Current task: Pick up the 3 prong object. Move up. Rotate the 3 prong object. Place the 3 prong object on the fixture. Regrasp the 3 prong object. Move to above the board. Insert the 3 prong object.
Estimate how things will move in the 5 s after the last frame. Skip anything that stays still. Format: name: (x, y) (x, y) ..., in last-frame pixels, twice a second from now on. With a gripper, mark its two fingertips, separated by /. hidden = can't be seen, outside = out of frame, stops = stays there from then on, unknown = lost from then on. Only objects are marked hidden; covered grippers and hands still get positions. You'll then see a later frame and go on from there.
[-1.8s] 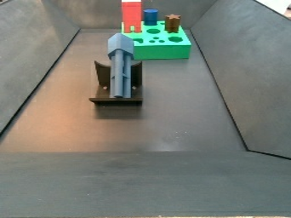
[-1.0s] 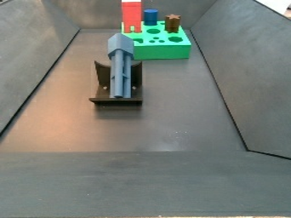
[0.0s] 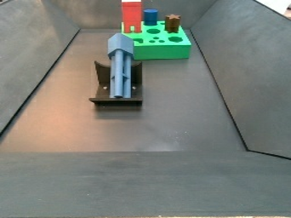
gripper: outside outside outside outside outside outside outside outside outside (113, 28)/(149, 26) (112, 48)/(145, 46)

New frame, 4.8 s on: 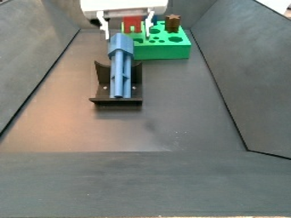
blue three-prong object: (121, 64) (122, 63) (122, 60) (118, 45) (112, 27) (107, 11) (105, 5) hidden hidden hidden hidden
gripper: (113, 41)/(146, 38) (111, 58)/(142, 56) (117, 59)/(131, 58) (112, 42)/(127, 42) (105, 17)/(122, 17) outside outside outside outside outside outside

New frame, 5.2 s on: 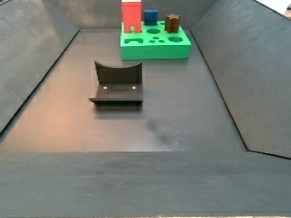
blue three-prong object: hidden hidden hidden hidden hidden (155, 8) (156, 12) (157, 16) (159, 19) stops
gripper: outside outside outside outside outside outside outside outside/(164, 3) (157, 3)/(165, 6) (158, 5)/(166, 9) (159, 7)/(167, 12)

